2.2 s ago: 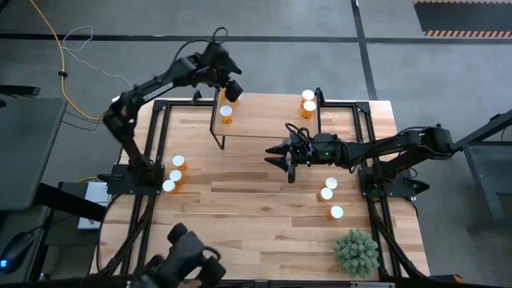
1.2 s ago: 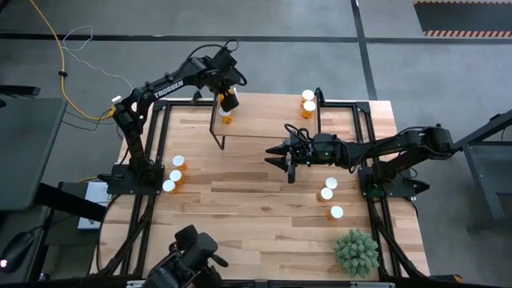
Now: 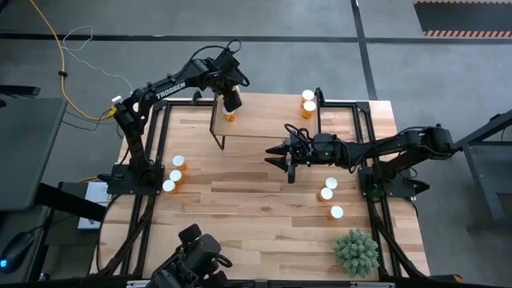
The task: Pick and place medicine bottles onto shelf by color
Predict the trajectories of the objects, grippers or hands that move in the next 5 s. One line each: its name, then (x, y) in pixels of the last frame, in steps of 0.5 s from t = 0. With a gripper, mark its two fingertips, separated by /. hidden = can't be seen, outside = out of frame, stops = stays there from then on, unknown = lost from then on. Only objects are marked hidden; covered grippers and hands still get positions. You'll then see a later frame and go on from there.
orange pill bottle with white cap: (232, 92) (236, 91) (234, 88) (236, 106) (237, 125) (230, 159) (212, 194) (209, 210) (208, 206) stops
robot's left gripper: (232, 89)/(235, 96) (236, 88)/(239, 96) (233, 83)/(236, 91) (240, 74)/(245, 81) (246, 91)/(250, 98) (240, 123)/(242, 131) (232, 173)/(232, 182) (218, 200)/(216, 215) (207, 211)/(207, 228) (203, 195)/(207, 211) (200, 195)/(204, 211)

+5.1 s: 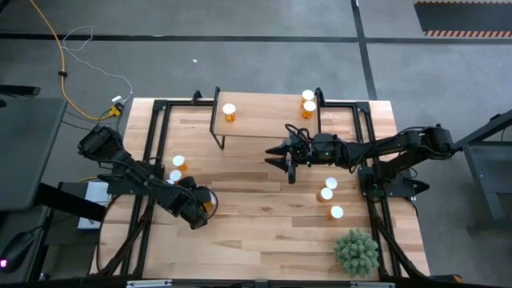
orange pill bottle with white cap: (208, 203) (210, 200) (212, 198) (225, 191) (237, 172) (238, 155) stops
robot's left gripper: (200, 195)/(205, 210) (199, 201)/(202, 210) (203, 200)/(205, 209) (219, 191)/(221, 200) (237, 170)/(239, 180) (242, 155)/(244, 165) stops
robot's right gripper: (265, 159)/(265, 152) (265, 159)/(265, 152) (265, 159)/(265, 152) (265, 159)/(265, 152) (265, 161)/(265, 153) (265, 161)/(265, 153) (261, 163)/(262, 150) (259, 156)/(262, 139) (245, 166)/(245, 148) (239, 165)/(239, 147) (238, 162)/(239, 144)

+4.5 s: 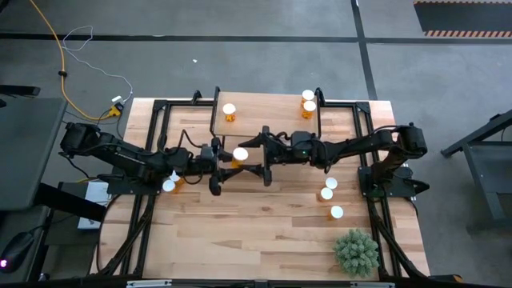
orange pill bottle with white cap: (238, 158) (239, 157) (241, 156) (249, 153) (259, 147) (269, 141) (280, 134) (298, 124) (304, 121) stops
robot's right gripper: (239, 165)/(239, 147) (238, 162)/(239, 144) (238, 160)/(239, 143) (238, 159)/(239, 146) (238, 158)/(239, 148) (247, 150)/(248, 140) (272, 134)/(277, 126) (290, 123)/(297, 117) (296, 118)/(303, 113) (294, 120)/(304, 114) (294, 117)/(308, 108)

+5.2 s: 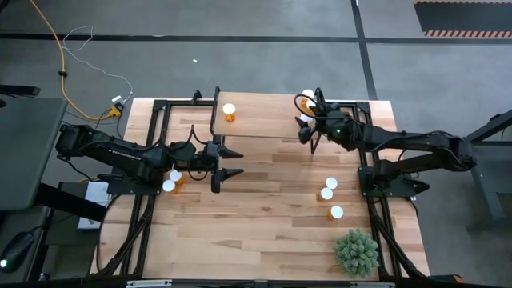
robot's left gripper: (244, 157)/(244, 170) (244, 156)/(244, 170) (244, 157)/(244, 170) (228, 160)/(231, 173) (180, 157)/(190, 166) (176, 155)/(186, 163) (176, 158)/(185, 166) (176, 161)/(185, 169) (175, 158)/(186, 170) (174, 154)/(187, 165) (174, 153)/(187, 162)
robot's right gripper: (295, 118)/(308, 108) (285, 142)/(292, 128) (285, 172)/(286, 154) (281, 172)/(284, 154) stops

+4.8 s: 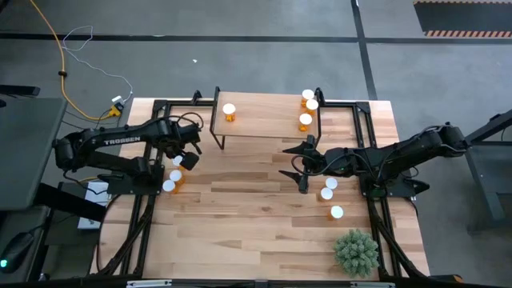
orange pill bottle with white cap: (180, 163) (180, 163) (180, 163) (179, 162) (180, 159) (185, 153) (196, 140) (215, 140) hidden hidden hidden
robot's left gripper: (173, 152)/(186, 162) (175, 154)/(187, 164) (172, 158)/(184, 168) (174, 158)/(183, 165) (175, 159)/(183, 165) (187, 150)/(194, 156) (196, 139)/(203, 145) (207, 136)/(213, 144) (221, 126)/(227, 136) (225, 115)/(231, 124) (222, 111)/(228, 120)

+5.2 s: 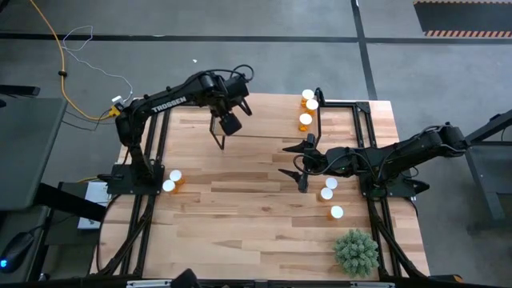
orange pill bottle with white cap: (330, 185) (330, 185) (330, 185) (330, 185) (330, 185) hidden hidden (330, 185) hidden (326, 171) (323, 147)
robot's left gripper: (223, 112)/(228, 121) (223, 112)/(229, 123) (225, 101)/(233, 112) (230, 111)/(236, 124) (224, 143)/(224, 158) stops
robot's right gripper: (279, 169)/(282, 150) (279, 169)/(282, 150) (279, 169)/(282, 150) (278, 169)/(282, 151) (278, 168)/(282, 150) (302, 170)/(314, 160) (314, 186)/(328, 178) (325, 193)/(342, 189) (318, 192)/(335, 187) (317, 193)/(333, 188) (316, 196)/(332, 192)

